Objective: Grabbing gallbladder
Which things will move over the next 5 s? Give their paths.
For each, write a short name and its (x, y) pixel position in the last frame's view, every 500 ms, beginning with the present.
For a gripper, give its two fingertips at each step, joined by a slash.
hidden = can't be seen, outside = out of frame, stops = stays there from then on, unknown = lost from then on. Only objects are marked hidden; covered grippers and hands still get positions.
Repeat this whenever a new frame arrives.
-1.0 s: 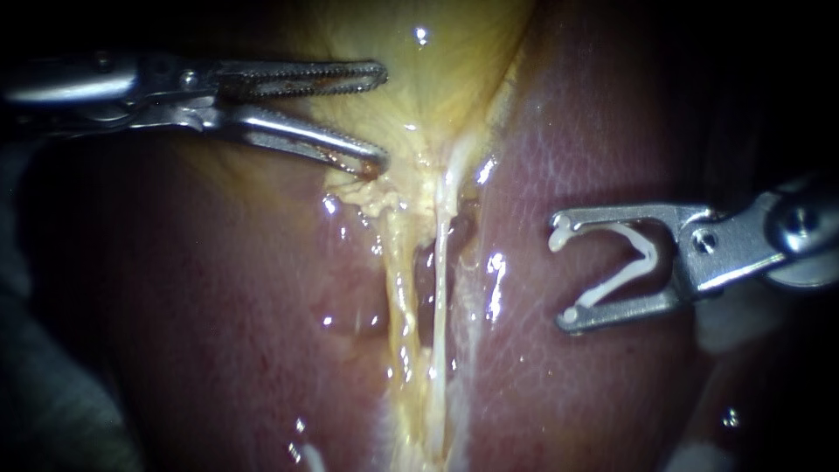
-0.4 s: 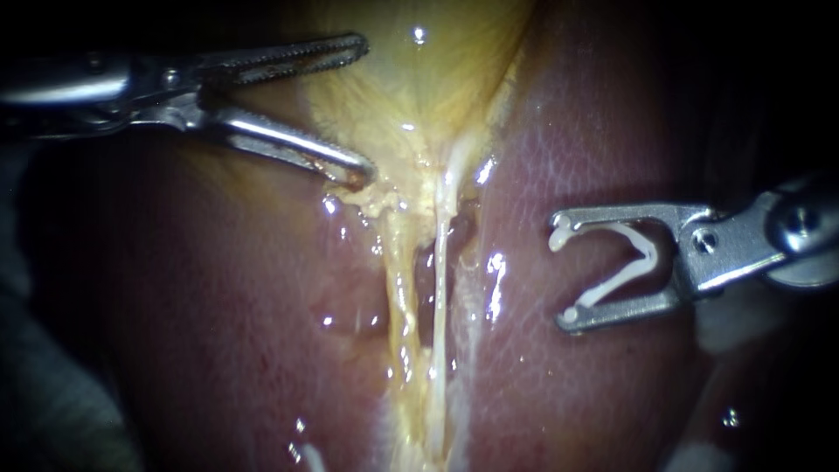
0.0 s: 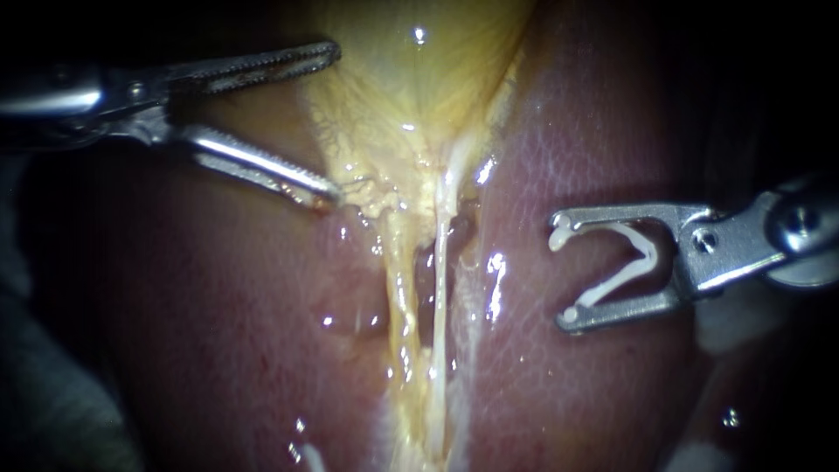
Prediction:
left gripper: (338, 51)/(338, 199) (350, 105)/(330, 267) (383, 168)/(366, 285) (396, 193)/(384, 256) (392, 195)/(383, 243) (374, 177)/(368, 244) (370, 167)/(359, 247) (379, 151)/(369, 243) (379, 157)/(368, 227) (384, 174)/(378, 207) (382, 175)/(378, 198)

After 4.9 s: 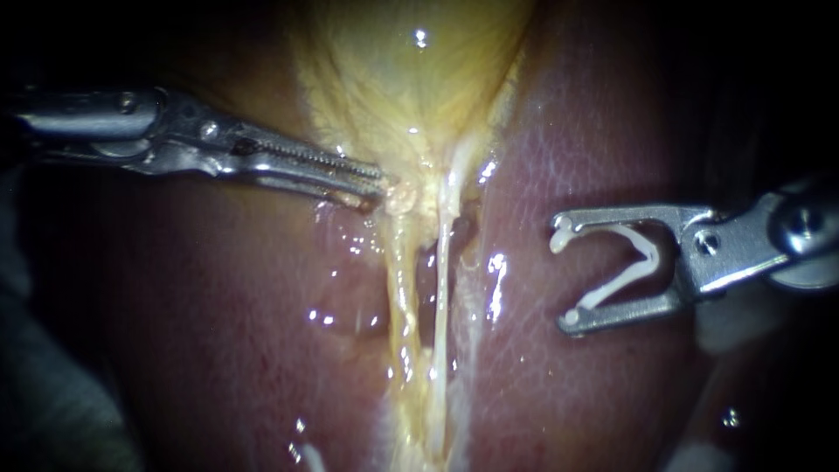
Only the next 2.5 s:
yellow gallbladder: (413, 94) (409, 90) (404, 85) (399, 80) (395, 75) (390, 68)
left gripper: (384, 178)/(380, 202) (372, 161)/(367, 182) (357, 149)/(352, 170) (341, 137)/(336, 158) (325, 125)/(321, 146) (311, 106)/(307, 128)

